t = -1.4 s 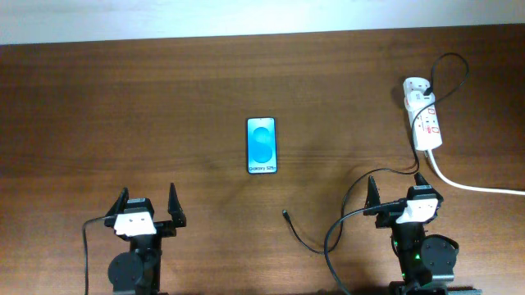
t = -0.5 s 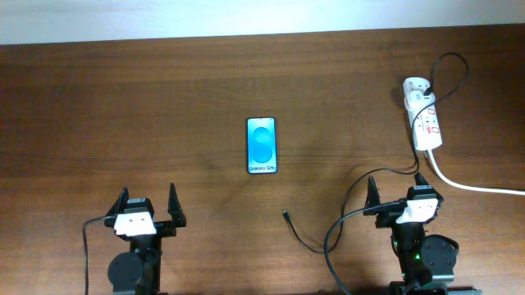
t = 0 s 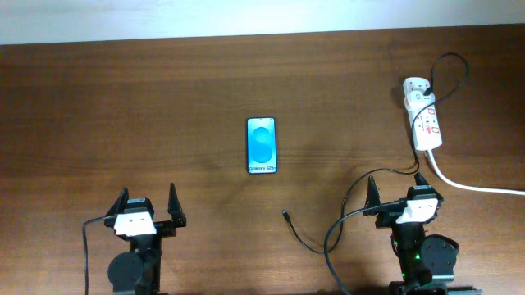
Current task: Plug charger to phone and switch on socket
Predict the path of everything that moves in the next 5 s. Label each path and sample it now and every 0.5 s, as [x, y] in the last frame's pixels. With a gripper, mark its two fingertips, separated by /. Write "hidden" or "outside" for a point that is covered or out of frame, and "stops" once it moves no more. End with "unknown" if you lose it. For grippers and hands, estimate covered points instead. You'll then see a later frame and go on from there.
blue Galaxy smartphone: [262, 145] [262, 145] [262, 145] [262, 145] [262, 145] [262, 145] [262, 145] [258, 146] [257, 147] [253, 135] [261, 106]
robot's left gripper: [127, 191]/[170, 186] [112, 171]/[170, 178] [164, 103]/[205, 101] [239, 126]/[276, 124] [242, 133]/[278, 130] [246, 138]/[281, 137] [246, 142]/[280, 141] [241, 144]/[275, 143] [242, 147]/[272, 146] [241, 135]/[269, 134] [264, 108]/[272, 83]

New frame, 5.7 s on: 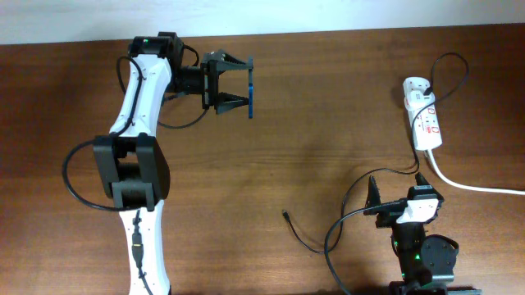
robot's right gripper: [372, 177]/[416, 174] [372, 177]/[416, 174] [372, 177]/[416, 174] [372, 177]/[416, 174] [372, 177]/[416, 174] [372, 177]/[416, 174] [366, 174]/[408, 166] [335, 136]/[366, 125] [232, 98]/[263, 94] [244, 93]/[263, 91] [248, 92]/[252, 91]

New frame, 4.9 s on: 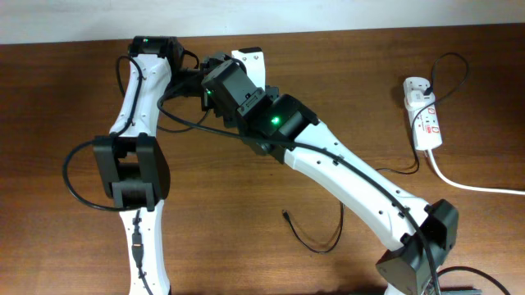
blue Galaxy smartphone: hidden hidden hidden hidden hidden hidden [191, 63] [192, 64] [193, 63] [195, 59] [221, 29]
black charger cable: [392, 169] [392, 169] [392, 169] [392, 169] [392, 169] [392, 169] [392, 169] [392, 169] [392, 169] [392, 168] [387, 149]
robot's left gripper: [251, 101]/[251, 67] [251, 102]/[250, 60] [251, 93]/[250, 69] [253, 88]/[253, 78] [253, 84]/[253, 83] [246, 73]/[246, 73] [186, 58]/[187, 58] [189, 58]/[189, 58] [190, 58]/[190, 58] [190, 57]/[190, 57] [214, 19]/[214, 19]
robot's right gripper: [244, 93]/[253, 92] [263, 80]/[263, 81] [264, 93]/[264, 94] [257, 92]/[257, 93] [253, 76]/[258, 103] [344, 116]/[389, 131] [278, 226]/[308, 217] [283, 229]/[302, 221] [285, 224]/[295, 219] [288, 222]/[293, 220] [289, 171]/[289, 171]

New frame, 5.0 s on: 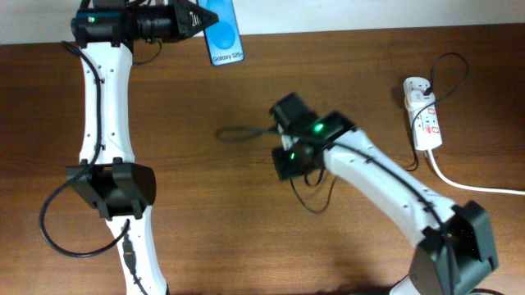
blue Galaxy smartphone: [221, 29] [232, 25] [231, 24] [232, 24] stops
black charger cable: [387, 149] [353, 116] [345, 111] stops
robot's left gripper: [214, 19]/[214, 19] [224, 9]/[224, 9] [224, 9]/[224, 9] [225, 9]/[225, 9] [225, 9]/[225, 9] [225, 8]/[225, 8] [225, 8]/[225, 8] [225, 8]/[225, 8] [227, 8]/[226, 8] stops
robot's right gripper: [289, 171]/[289, 171] [246, 85]/[246, 85] [237, 78]/[237, 78] [236, 80]/[236, 80] [236, 79]/[236, 79] [237, 77]/[237, 77] [238, 77]/[238, 77] [238, 76]/[238, 76] [237, 77]/[237, 77] [234, 77]/[234, 78] [242, 82]/[242, 82]

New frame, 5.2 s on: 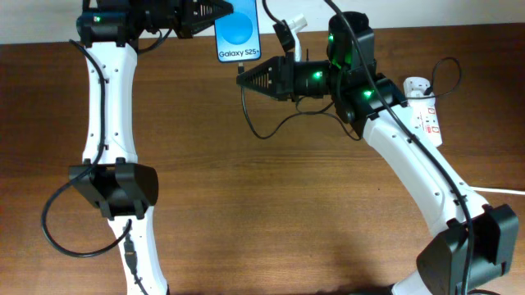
blue Galaxy smartphone: [237, 24] [237, 23] [237, 23] [237, 23] [237, 23] [237, 22] [237, 22] [240, 36] [244, 63] [250, 97] [258, 112]
black charger cable: [345, 111] [345, 111] [345, 111] [345, 111] [345, 111] [345, 110] [345, 108] [346, 113] [348, 122] [349, 134] [349, 139]
robot's left gripper: [229, 9]/[229, 9] [230, 9]/[230, 9] [230, 8]/[230, 8] [230, 8]/[230, 8] [230, 8]/[230, 8] [230, 8]/[230, 8] [230, 7]/[230, 7] [230, 5]/[230, 5] [242, 64]/[242, 64] [243, 95]/[243, 95] [256, 104]/[256, 103]
robot's right gripper: [240, 80]/[240, 80] [236, 78]/[236, 78] [242, 78]/[242, 78] [238, 80]/[238, 80] [240, 78]/[240, 78] [242, 77]/[242, 77] [241, 73]/[241, 73] [240, 69]/[250, 84] [307, 106]/[338, 123] [320, 123]/[342, 130] [347, 138]/[372, 146]

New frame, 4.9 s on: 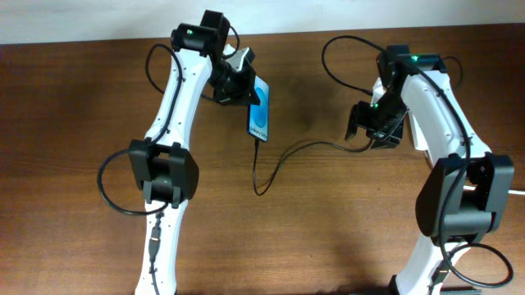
blue Galaxy smartphone: [258, 108] [254, 127] [261, 124] [255, 127] stops
robot's left gripper: [259, 102]/[259, 101] [254, 122]/[255, 122] [262, 119]/[262, 119] [237, 121]/[263, 118] [155, 54]/[195, 48] stops
robot's right gripper: [347, 138]/[372, 147] [346, 135]/[371, 143] [345, 134]/[372, 143] [345, 133]/[380, 144] [420, 114]/[450, 138] [448, 111]/[478, 132] [435, 107]/[464, 127] [432, 108]/[460, 128] [430, 112]/[457, 132] [461, 102]/[492, 129] [406, 173]/[448, 191]

